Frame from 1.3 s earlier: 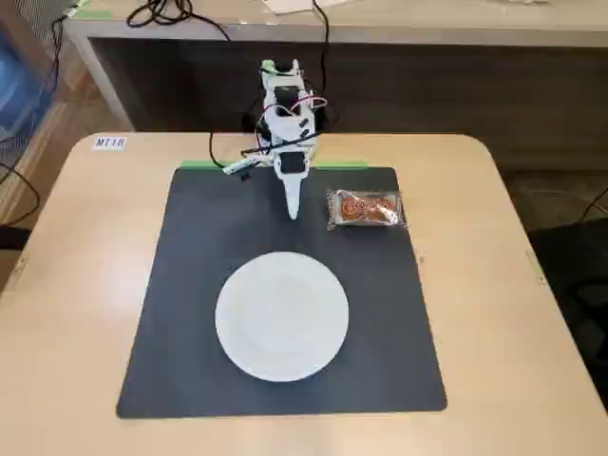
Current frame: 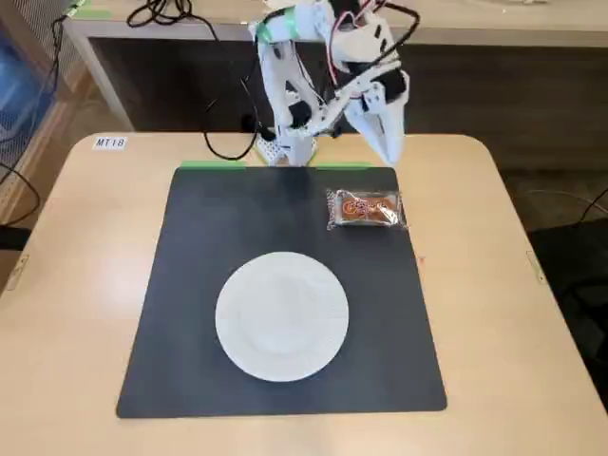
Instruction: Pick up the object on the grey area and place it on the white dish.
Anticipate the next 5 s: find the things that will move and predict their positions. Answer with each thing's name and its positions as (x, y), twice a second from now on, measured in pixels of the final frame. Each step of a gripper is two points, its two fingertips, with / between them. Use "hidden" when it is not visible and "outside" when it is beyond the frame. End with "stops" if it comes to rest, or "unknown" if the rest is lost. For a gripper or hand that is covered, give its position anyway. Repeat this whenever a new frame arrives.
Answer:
wrapped brown pastry: (367, 209) (367, 209) (367, 209) (367, 209) (367, 209) (373, 208) (388, 219) (368, 245) (297, 265) (284, 272) (284, 277)
white robot gripper: (394, 165)/(390, 165) (378, 178)/(376, 178) (371, 203)/(370, 185) (373, 215)/(373, 190) (366, 224)/(370, 199) (372, 227)/(374, 205) (397, 236)/(391, 217) (378, 266)/(372, 243) (301, 286)/(300, 263) (288, 260)/(288, 243) (292, 223)/(292, 213)

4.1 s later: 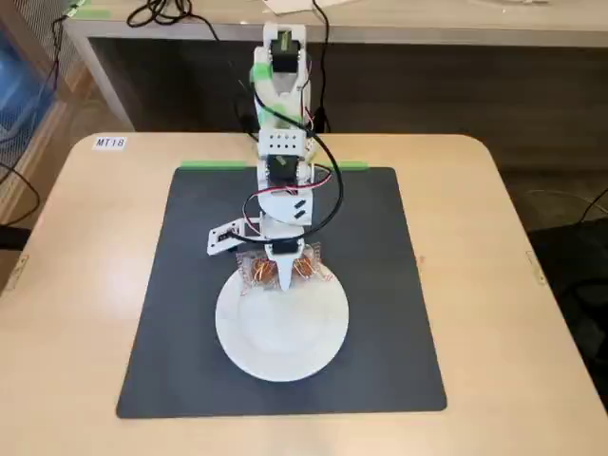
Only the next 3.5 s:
white robot gripper: (285, 290)/(285, 267) (289, 253)/(289, 237) (293, 216)/(293, 207) (294, 199)/(294, 194) (291, 211)/(291, 208) (289, 219)/(289, 216) stops

